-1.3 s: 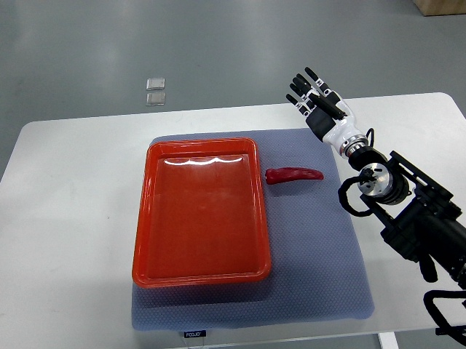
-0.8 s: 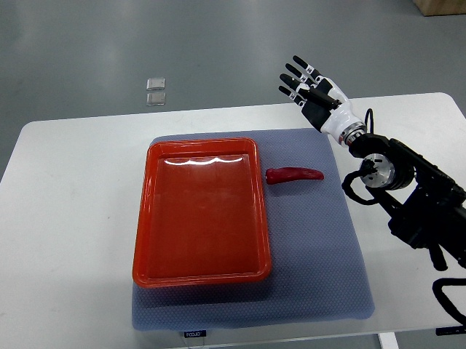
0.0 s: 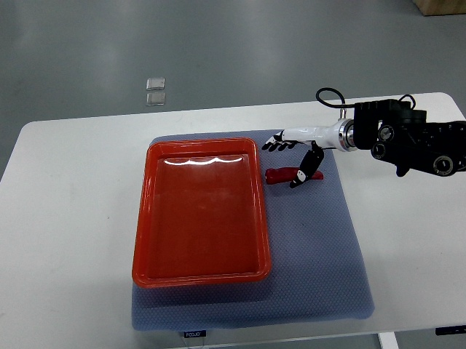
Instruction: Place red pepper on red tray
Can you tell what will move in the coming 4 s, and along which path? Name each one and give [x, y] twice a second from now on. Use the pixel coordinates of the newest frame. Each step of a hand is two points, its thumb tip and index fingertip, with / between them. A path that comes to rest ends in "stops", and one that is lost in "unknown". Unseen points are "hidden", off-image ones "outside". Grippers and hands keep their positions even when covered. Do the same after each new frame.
red pepper: [293, 174] [293, 176] [298, 166] [299, 127] [200, 161] [220, 183] [220, 189] stops
black and white robot hand: [292, 185]/[264, 148] [289, 191]/[269, 161] [293, 176]/[279, 159] [293, 138]/[278, 121] [197, 172]/[181, 155] [216, 193]/[202, 177] [222, 201]/[199, 173] [197, 178]/[175, 132] [271, 106]/[269, 70]

